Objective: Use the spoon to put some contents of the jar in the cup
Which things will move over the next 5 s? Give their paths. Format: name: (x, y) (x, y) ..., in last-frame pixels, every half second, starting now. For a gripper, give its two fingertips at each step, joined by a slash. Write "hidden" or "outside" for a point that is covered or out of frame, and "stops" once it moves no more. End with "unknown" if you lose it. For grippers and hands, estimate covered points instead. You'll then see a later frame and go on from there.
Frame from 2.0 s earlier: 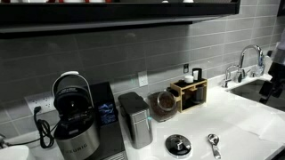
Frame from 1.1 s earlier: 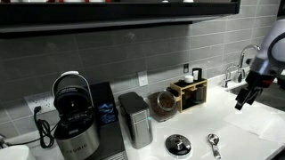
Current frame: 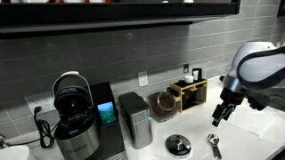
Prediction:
metal measuring spoon: (215, 145) (215, 145) (215, 145) (214, 145) (212, 142) (209, 138) (205, 134) (196, 124) (187, 115) (177, 113) (172, 108)
gripper: (224, 119)/(215, 125) (228, 137)/(218, 142) (225, 149)/(214, 151) (221, 150)/(209, 151) (218, 148)/(211, 149) (213, 146)/(213, 147) (206, 137)/(205, 137) (189, 117)/(189, 117) (189, 118)/(188, 118) (178, 116)/(177, 117) (175, 109)/(175, 110)

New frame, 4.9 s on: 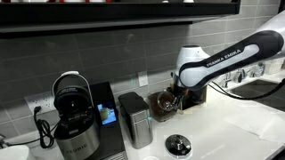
metal measuring spoon: (172, 108) (171, 107) (170, 105) (169, 105) (168, 105) stops
gripper: (175, 110)/(175, 110) (173, 109)/(173, 109) (176, 107)/(176, 107) (178, 104)/(178, 104) (174, 105)/(174, 105) (172, 105)/(172, 106) (170, 104)/(169, 105) (171, 102)/(169, 107) (172, 102)/(172, 103) (174, 100)/(173, 100) (173, 102)/(173, 103)

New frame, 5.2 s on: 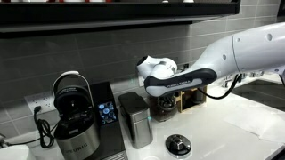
metal measuring spoon: (167, 105) (167, 106) (167, 106) (167, 106) (167, 106) (166, 105) (166, 105) (166, 104) (167, 103) (168, 102) (170, 100)
gripper: (173, 105)/(173, 105) (173, 106)/(173, 106) (173, 106)/(173, 106) (172, 106)/(171, 106) (169, 107)/(169, 107) (169, 107)/(168, 107) (167, 106)/(167, 106) (168, 104)/(167, 104) (171, 104)/(171, 104) (173, 104)/(173, 104) (175, 103)/(174, 103)

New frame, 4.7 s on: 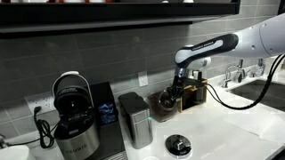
metal measuring spoon: (169, 101) (171, 100) (173, 100) (174, 100) (172, 97) (171, 95) (170, 97) (168, 100) (165, 106) (164, 122) (163, 132)
gripper: (173, 104)/(173, 104) (175, 103)/(175, 103) (178, 103)/(177, 102) (178, 103)/(177, 103) (177, 95)/(177, 95) (176, 98)/(176, 98) (176, 101)/(176, 101) (176, 102)/(176, 101) (172, 109)/(172, 109) (173, 126)/(173, 126) (172, 134)/(173, 134)

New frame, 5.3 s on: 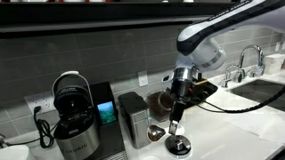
metal measuring spoon: (163, 132) (160, 148) (159, 152) (159, 155) (159, 158) (159, 158) (160, 157) (161, 156) (161, 155) (161, 154) (161, 152)
gripper: (173, 134)/(173, 134) (168, 149)/(169, 149) (167, 158)/(167, 158) (167, 158)/(167, 158) outside (167, 158)/(167, 158) (166, 156)/(167, 157) (167, 155)/(167, 156) (166, 154)/(166, 155) (166, 151)/(167, 152) (167, 148)/(167, 149)

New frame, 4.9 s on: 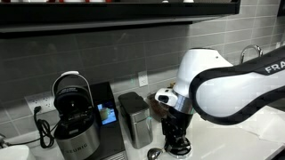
metal measuring spoon: (161, 152) (160, 152) (161, 146) (170, 139) (170, 137) (170, 124) (168, 114) (168, 107) (168, 106) (170, 105) (171, 104)
gripper: (167, 148)/(168, 149) (166, 148)/(166, 149) (163, 143)/(163, 143) (178, 138)/(178, 139) (178, 137)/(178, 138) (176, 125)/(176, 126) (173, 116)/(173, 116) (172, 110)/(171, 110) (171, 109)/(170, 109) (173, 108)/(172, 108) (175, 107)/(174, 107)

